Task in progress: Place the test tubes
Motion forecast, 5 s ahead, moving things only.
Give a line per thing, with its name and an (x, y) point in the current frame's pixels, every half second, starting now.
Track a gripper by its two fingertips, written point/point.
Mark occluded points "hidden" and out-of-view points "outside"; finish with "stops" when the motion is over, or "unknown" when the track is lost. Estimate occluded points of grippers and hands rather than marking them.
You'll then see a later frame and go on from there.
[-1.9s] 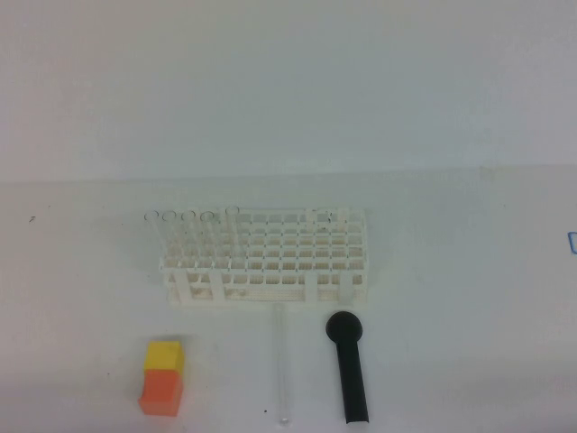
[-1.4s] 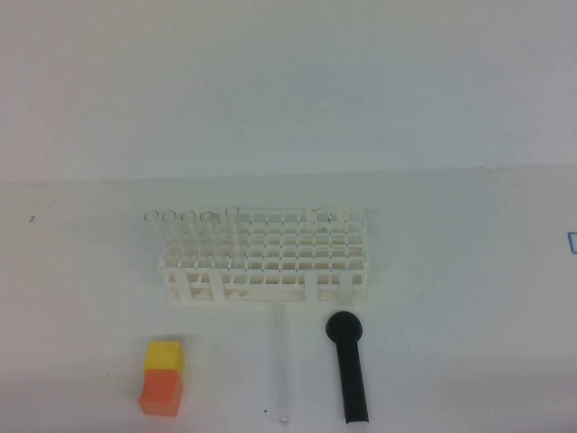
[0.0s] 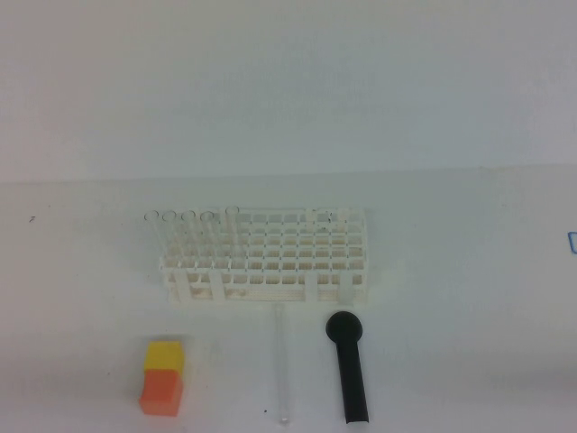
left gripper: outside outside outside outside outside (239, 335)/(266, 366) (232, 361)/(278, 382) (226, 387)/(290, 399) (225, 396)/(287, 407) (234, 401)/(278, 410) (243, 407)/(269, 413)

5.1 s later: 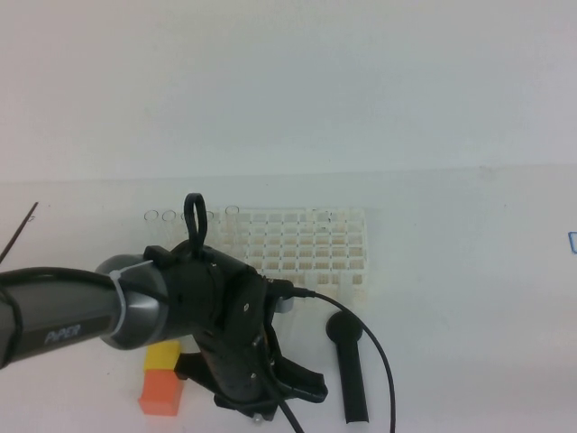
clear glass test tube: (274, 362) (233, 282) (192, 203) (200, 213) (225, 235) (230, 239) (229, 239) (229, 239) (229, 238) (228, 235) (244, 215)
left gripper: (245, 408)/(267, 414) (222, 338)/(245, 345) (198, 268)/(223, 275) (208, 275)/(233, 289) (231, 291)/(254, 310) (235, 295)/(259, 314) (235, 295)/(259, 315) (235, 296)/(259, 316) (235, 296)/(259, 315) (205, 275)/(243, 307) outside
right gripper: outside outside outside (569, 424)/(573, 392) (474, 325)/(480, 258) (372, 273)/(381, 205) (274, 238)/(288, 180) (177, 204)/(194, 155) (182, 186)/(191, 159) (180, 181)/(189, 156) (197, 159)/(209, 136)

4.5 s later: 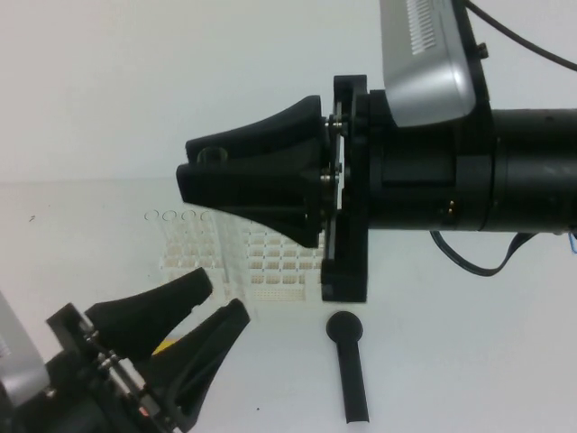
clear glass test tube: (228, 235) (244, 215) (260, 195) (275, 174) (290, 151) (304, 128) (262, 192) (261, 198) (250, 211) (244, 223) (245, 229)
right gripper: (180, 181)/(189, 156) (197, 159)/(209, 136) (214, 138)/(228, 116) (232, 115)/(249, 96) (258, 88)/(278, 73) (284, 60)/(307, 51) (243, 135)/(263, 127) (241, 143)/(261, 135) (229, 159)/(249, 151) (224, 177)/(243, 169) (227, 191)/(246, 184)

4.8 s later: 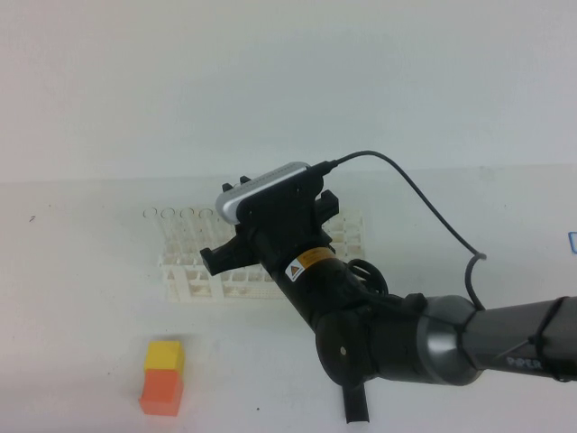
clear glass test tube: (245, 229) hidden hidden hidden hidden (249, 242) stops
right gripper: (226, 189)/(245, 181) (228, 195)/(247, 187) (230, 201)/(248, 193) (232, 207)/(250, 199) (235, 99)/(256, 89) (236, 34)/(260, 23) outside outside outside outside outside

